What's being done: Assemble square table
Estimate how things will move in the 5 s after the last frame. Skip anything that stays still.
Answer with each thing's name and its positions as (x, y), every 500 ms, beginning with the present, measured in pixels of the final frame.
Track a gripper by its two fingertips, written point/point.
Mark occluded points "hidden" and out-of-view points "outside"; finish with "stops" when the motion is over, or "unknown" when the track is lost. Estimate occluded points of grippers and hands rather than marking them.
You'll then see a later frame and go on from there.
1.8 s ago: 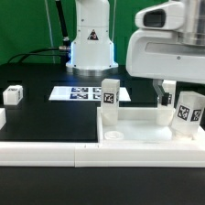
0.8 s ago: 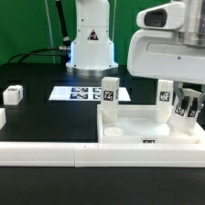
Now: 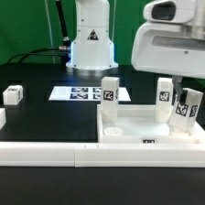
white square tabletop: (146, 125) (146, 125) (145, 124) (144, 122) (143, 121) (143, 121) (143, 121) (142, 121) (143, 121) (144, 122) (145, 125)
white table leg: (186, 111) (186, 111) (184, 109) (181, 106) (180, 105) (180, 105) (177, 105) (175, 104) (178, 105) (180, 106) (184, 110)
white table leg: (110, 97) (110, 97) (110, 96) (109, 94) (109, 93) (109, 93) (109, 93) (109, 93) (109, 93) (108, 94) (110, 96)
white table leg: (164, 98) (164, 98) (163, 96) (162, 94) (161, 94) (161, 94) (161, 94) (162, 94) (161, 94) (161, 94) (164, 97)
gripper: (188, 103)/(203, 105) (178, 102)/outside (178, 107)/outside (186, 108)/(200, 108) (192, 108)/(192, 108) (187, 92)/(193, 92) (158, 89)/(194, 88) (162, 96)/(198, 96) (162, 98)/(198, 97) (171, 97)/(188, 98) (178, 100)/(194, 104)

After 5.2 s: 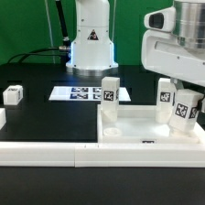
white table leg: (186, 111) (188, 114) (189, 115) (189, 115) (189, 115) (188, 115) (187, 115) stops
gripper: (184, 103)/(199, 108) (193, 109)/(203, 114) (182, 107)/outside (174, 107)/outside (170, 109)/outside (180, 110)/(199, 110) (179, 109)/(198, 111) (178, 109)/(192, 114) (180, 108)/(185, 114) (176, 106)/outside (170, 110)/outside

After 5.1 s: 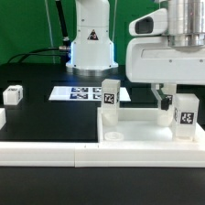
gripper: (167, 110)/outside (164, 114)/(203, 114) (175, 114)/(194, 115) (180, 112)/(189, 118) (183, 113)/(190, 118) (167, 112)/(203, 118) (167, 117)/outside (177, 116)/(197, 116) (178, 113)/(194, 117) (180, 115)/(186, 120) (170, 114)/(197, 121)

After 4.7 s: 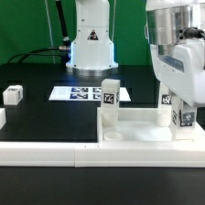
gripper: (180, 115)/(186, 120) (167, 114)/(202, 120) (166, 116)/outside (175, 116)/(200, 117) (176, 115)/(193, 118) (177, 113)/(182, 119) (182, 112)/(181, 119) (183, 111)/(180, 121) (185, 104)/(200, 117) (173, 109)/outside (172, 111)/(203, 119)

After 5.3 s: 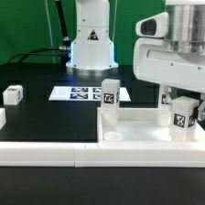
white table leg: (110, 100) (110, 99) (112, 96) (112, 96) (109, 100) stops
gripper: (180, 113)/(196, 117) (183, 112)/(194, 118) (194, 115)/(193, 121) (193, 115)/(194, 121) (193, 111)/(195, 124) (187, 82)/(192, 89) (187, 83)/(192, 90) (188, 83)/(192, 90) (141, 68)/(153, 70) (136, 68)/(159, 69) (87, 66)/(116, 64)

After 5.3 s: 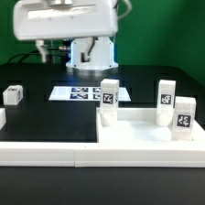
white table leg: (13, 95) (13, 95) (13, 95) (13, 95) (13, 95) (13, 95) (13, 95) (13, 95) (13, 92) (15, 84) (17, 76)
gripper: (49, 64)/(79, 63) (44, 66)/(75, 66) (23, 73)/(52, 71) outside/(19, 86) outside/(25, 86) outside/(21, 90) outside/(22, 89) (0, 91)/(24, 92) (7, 91)/(17, 91) (7, 91)/(17, 91) (13, 74)/(25, 73)

